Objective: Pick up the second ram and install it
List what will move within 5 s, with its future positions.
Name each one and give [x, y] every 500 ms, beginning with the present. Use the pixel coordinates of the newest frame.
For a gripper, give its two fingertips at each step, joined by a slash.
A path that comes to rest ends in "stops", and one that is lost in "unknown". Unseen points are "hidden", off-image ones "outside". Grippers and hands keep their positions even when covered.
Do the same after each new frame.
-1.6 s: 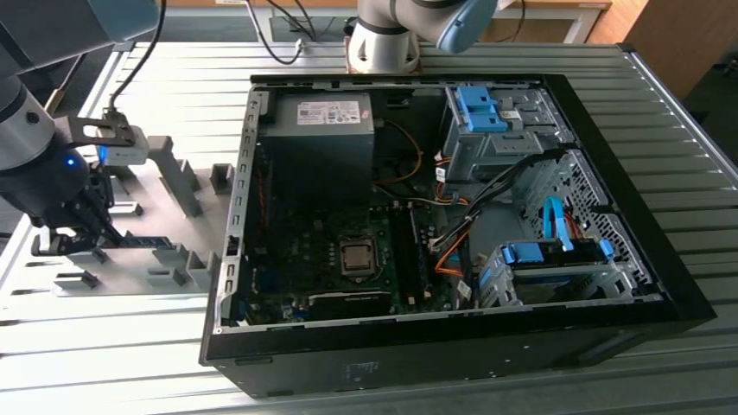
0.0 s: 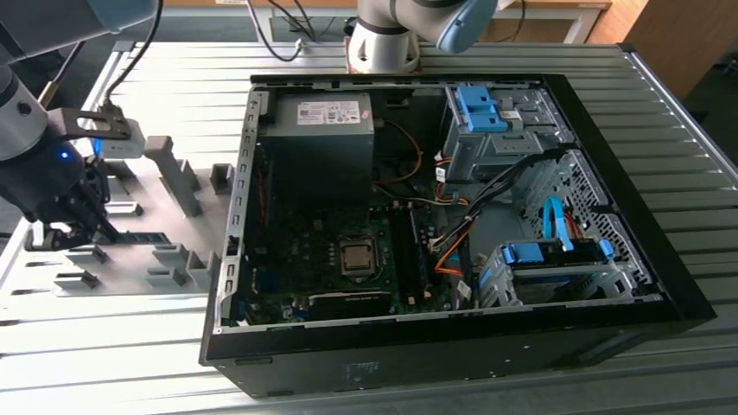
blue-green RAM stick: [113, 239] [111, 237] [109, 234] [107, 233] [107, 232] [106, 231] [105, 230] stops
gripper: [104, 235]/[103, 238] [103, 233]/[101, 236] [101, 232]/[100, 234] [100, 230]/[98, 233] [98, 229]/[97, 231] [97, 228]/[96, 230] [97, 227]/[95, 230] stops

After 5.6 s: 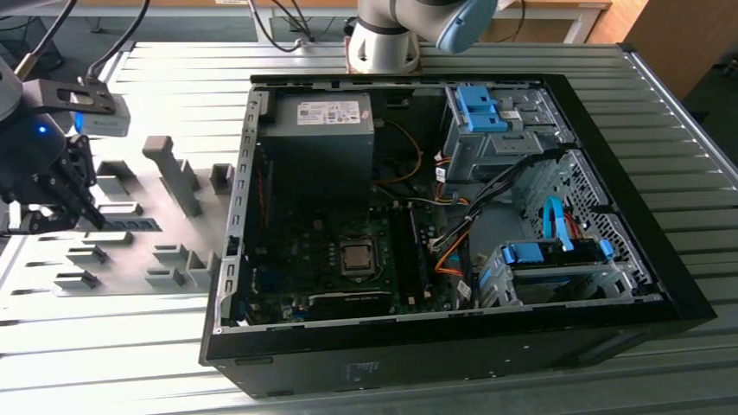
blue-green RAM stick: [100, 225] [100, 224] [99, 223] [99, 222] [97, 220] [93, 216] [88, 212] [84, 207] [80, 202] [75, 198] [71, 193]
gripper: [92, 222]/[91, 224] [91, 221]/[90, 224] [90, 220]/[89, 223] [89, 219]/[88, 222] [87, 217]/[86, 220] [84, 213]/[83, 216] [80, 209]/[79, 212] [76, 204]/[74, 207] [72, 199]/[70, 202] [67, 195]/[66, 197] [62, 189]/[61, 192]

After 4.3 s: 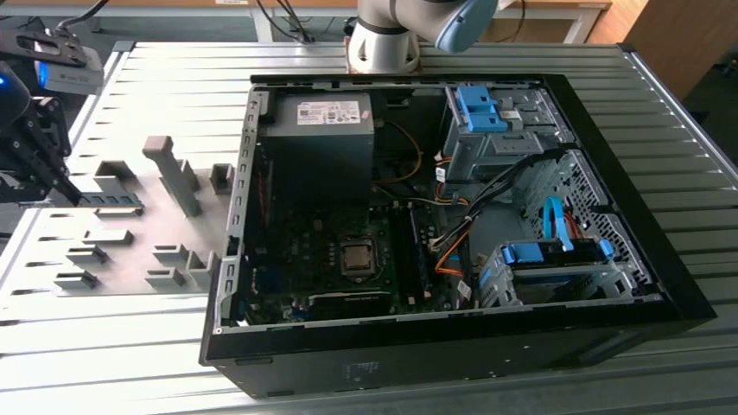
blue-green RAM stick: [77, 199] [73, 195] [68, 190] [63, 184] [57, 179] [52, 173] [46, 168] [39, 162] [32, 155] [25, 148] [18, 140]
gripper: [69, 196]/[67, 199] [64, 191]/[63, 194] [60, 187]/[58, 189] [55, 181]/[53, 184] [50, 176]/[48, 179] [46, 171]/[44, 174] [41, 166]/[39, 169] [36, 160]/[34, 163] [29, 152]/[27, 155] [22, 144]/[20, 147] [14, 135]/[11, 138]

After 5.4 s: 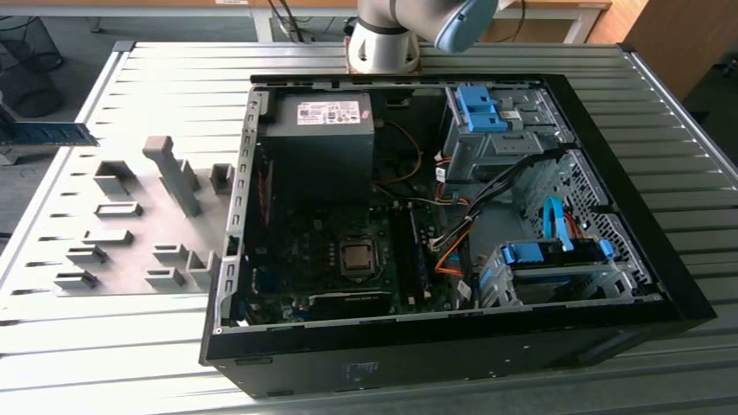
blue-green RAM stick: [13, 134] [17, 134] [22, 134] [27, 134] [33, 134] [41, 133] [48, 133] [56, 133] [63, 132] [69, 132] [76, 132]
gripper: [10, 131]/[8, 134] [10, 131]/[8, 134] [13, 131]/[11, 134] [22, 131]/[20, 134] [31, 131]/[29, 134] [39, 131]/[38, 134] [47, 131]/[45, 134] [55, 131]/[53, 134] [62, 130]/[60, 133] [69, 130]/[67, 133] [76, 130]/[74, 133]

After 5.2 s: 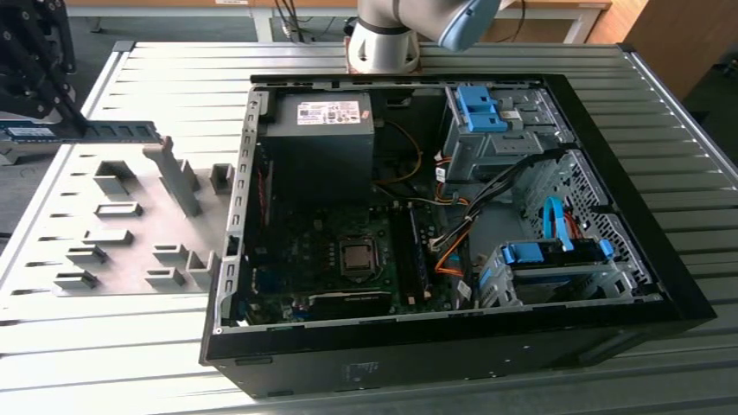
blue-green RAM stick: [78, 131] [87, 131] [96, 131] [105, 130] [114, 130] [123, 130] [131, 130] [140, 129] [149, 129] [158, 129] [168, 129]
gripper: [78, 130]/[76, 133] [85, 130]/[83, 133] [98, 130]/[96, 133] [105, 130]/[104, 133] [113, 130]/[112, 133] [122, 130]/[120, 133] [130, 130]/[129, 133] [139, 130]/[138, 133] [147, 130]/[146, 132] [156, 129]/[155, 132] [166, 129]/[165, 132]

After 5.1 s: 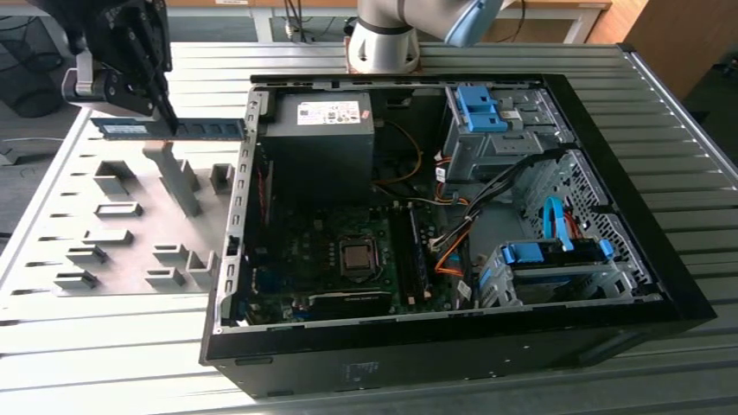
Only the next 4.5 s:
blue-green RAM stick: [170, 129] [180, 128] [190, 128] [199, 128] [210, 127] [221, 127] [231, 127] [241, 127] [253, 127] [265, 126]
gripper: [168, 129]/[167, 132] [178, 129]/[177, 132] [188, 129]/[187, 132] [198, 129]/[197, 132] [208, 129]/[207, 132] [218, 129]/[217, 132] [228, 128]/[227, 131] [238, 128]/[237, 131] [249, 128]/[249, 131] [261, 128]/[260, 131]

